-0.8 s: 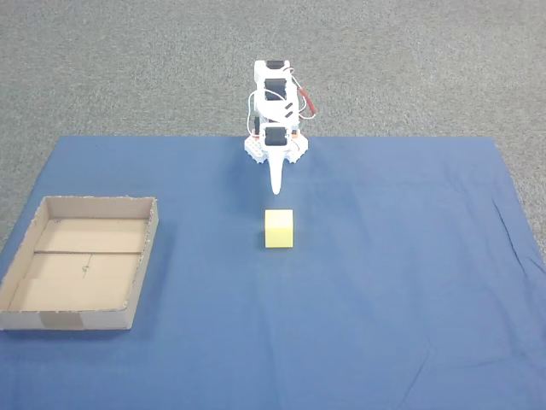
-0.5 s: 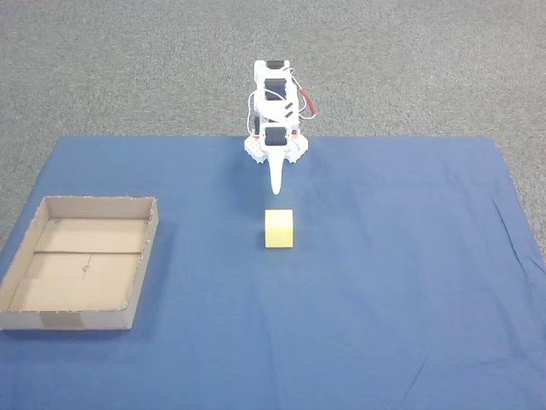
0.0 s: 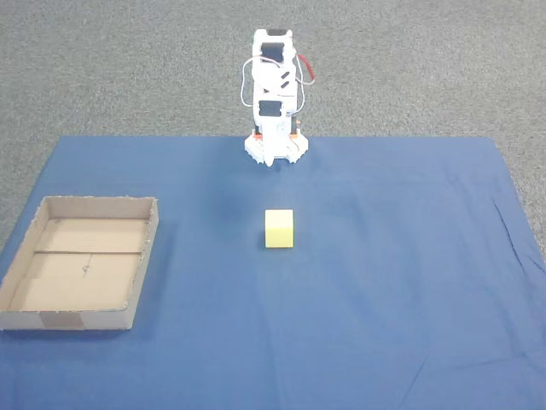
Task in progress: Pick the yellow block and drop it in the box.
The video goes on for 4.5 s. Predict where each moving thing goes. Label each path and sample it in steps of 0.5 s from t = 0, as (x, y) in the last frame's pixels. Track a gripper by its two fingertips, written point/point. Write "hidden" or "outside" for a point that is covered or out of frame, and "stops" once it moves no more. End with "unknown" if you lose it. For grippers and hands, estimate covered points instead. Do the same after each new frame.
yellow block: (279, 228) (258, 207) (237, 185) (216, 164) (123, 219) (71, 262) (61, 276) stops
white robot gripper: (269, 165)/(270, 160) (251, 165)/(253, 161) (232, 165)/(237, 162) (214, 166)/(220, 163) (114, 221)/(130, 215) (109, 193)/(123, 194) (216, 176)/(221, 176) (274, 188)/(274, 184) (277, 191)/(277, 186) (279, 193)/(279, 188)

